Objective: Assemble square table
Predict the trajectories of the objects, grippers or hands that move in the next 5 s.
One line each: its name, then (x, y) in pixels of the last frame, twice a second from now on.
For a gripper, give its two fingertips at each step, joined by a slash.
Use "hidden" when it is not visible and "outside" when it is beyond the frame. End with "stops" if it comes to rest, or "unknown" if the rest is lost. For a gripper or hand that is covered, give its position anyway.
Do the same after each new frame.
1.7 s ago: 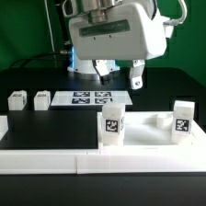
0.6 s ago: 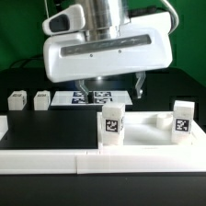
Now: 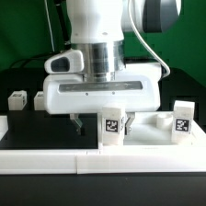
white square tabletop: (149, 133) (150, 133) (150, 133) (148, 133) (135, 133) (125, 130) (116, 126) (112, 124) (117, 126) (116, 126) (115, 125)
white tagged table leg: (113, 126) (113, 126) (113, 126) (111, 126) (100, 126) (106, 122) (117, 118) (130, 114) (146, 113) hidden hidden
white tagged table leg: (183, 124) (183, 124) (183, 125) (181, 124) (169, 123) (161, 116) (155, 107) (151, 101) (149, 98) hidden hidden
gripper: (86, 133)/(121, 132) (90, 137)/(117, 136) (99, 137)/(103, 137) (99, 137)/(102, 137) (86, 136)/(89, 136) (79, 138)/(82, 137) (78, 138)/(80, 137) (101, 140)/(102, 139) (101, 141)/(102, 140) (120, 145)/(119, 144) (143, 146)/(142, 145)

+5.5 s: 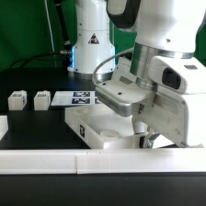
white square tabletop: (117, 124) (114, 125) (110, 128) (111, 131) (118, 132) (132, 131) (137, 131) (133, 133) (130, 133) (126, 133) (126, 133)
white tagged table leg: hidden (111, 91) (101, 92) (91, 95) (87, 101) (99, 98) (104, 99) (101, 103) (99, 103) (97, 102) (97, 102)
gripper: (144, 146)/(141, 144) (157, 142)/(154, 141) (150, 141)/(147, 140) (160, 139)/(157, 139) (158, 139)/(155, 139) (177, 138)/(174, 137) (175, 139)/(168, 137) (174, 141)/(142, 133) (174, 141)/(140, 133) (154, 89)/(116, 76) (90, 76)/(59, 59)

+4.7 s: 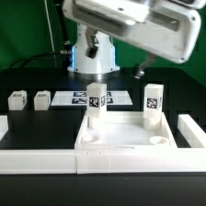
gripper: (120, 73)/(84, 57) (90, 76)/(62, 59) (81, 77)/(65, 60) (48, 92)/(57, 75) (46, 94)/(65, 79) (23, 91)/(51, 85) (27, 92)/(55, 87) (31, 95)/(59, 93) (32, 97)/(59, 95) (34, 98)/(61, 97) (39, 101)/(60, 99)

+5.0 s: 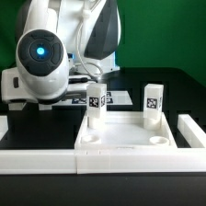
white tagged table leg: (46, 100) (52, 99) (47, 79) (43, 65) (40, 60) (44, 57) (70, 61) (97, 65) (141, 80) (172, 86) (163, 93)
gripper: (39, 101)/(60, 99) (44, 101)/(56, 99) (41, 88)/(53, 86) (36, 64)/(49, 62) (34, 60)/(49, 58) (29, 54)/(45, 52) (84, 53)/(102, 53) (93, 54)/(112, 55) (119, 69)/(136, 69) (170, 75)/(188, 72) (149, 84)/(167, 82)

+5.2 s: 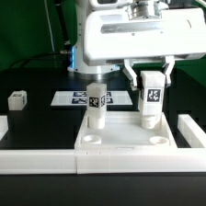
white tagged table leg: (152, 98) (158, 106) (160, 110) (162, 113) (165, 120) (165, 121) (163, 121) stops
gripper: (142, 88)/(160, 87) (149, 97)/(166, 96) (151, 103)/(168, 101) (153, 104)/(171, 102) (155, 112)/(172, 110) (155, 113)/(172, 111) (145, 114)/(182, 110) (144, 114)/(183, 110) (141, 105)/(181, 101) (144, 110)/(183, 104) (145, 110)/(185, 105)

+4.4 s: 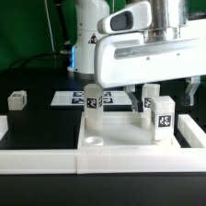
white square tabletop: (126, 134) (126, 134) (126, 134) (130, 134) (137, 134) (143, 134) (147, 134) stops
white tagged table leg: (150, 102) (150, 102) (150, 102) (154, 103) (159, 103) (165, 103) (169, 103) stops
white tagged table leg: (94, 103) (94, 103) (94, 103) (97, 103) (102, 103) (109, 104) (112, 104) stops
white tagged table leg: (163, 121) (163, 121) (163, 121) (167, 122) (176, 122) (185, 122) (190, 122) (188, 122) (186, 123) stops
gripper: (143, 111)/(183, 105) (145, 110)/(184, 104) (150, 111)/(182, 107) (158, 112)/(176, 110) (172, 111)/(188, 112) (179, 109)/(190, 112) (190, 109)/(196, 115) (177, 109)/outside (161, 119)/(204, 118) (174, 118)/(192, 119) (174, 115)/(183, 119)

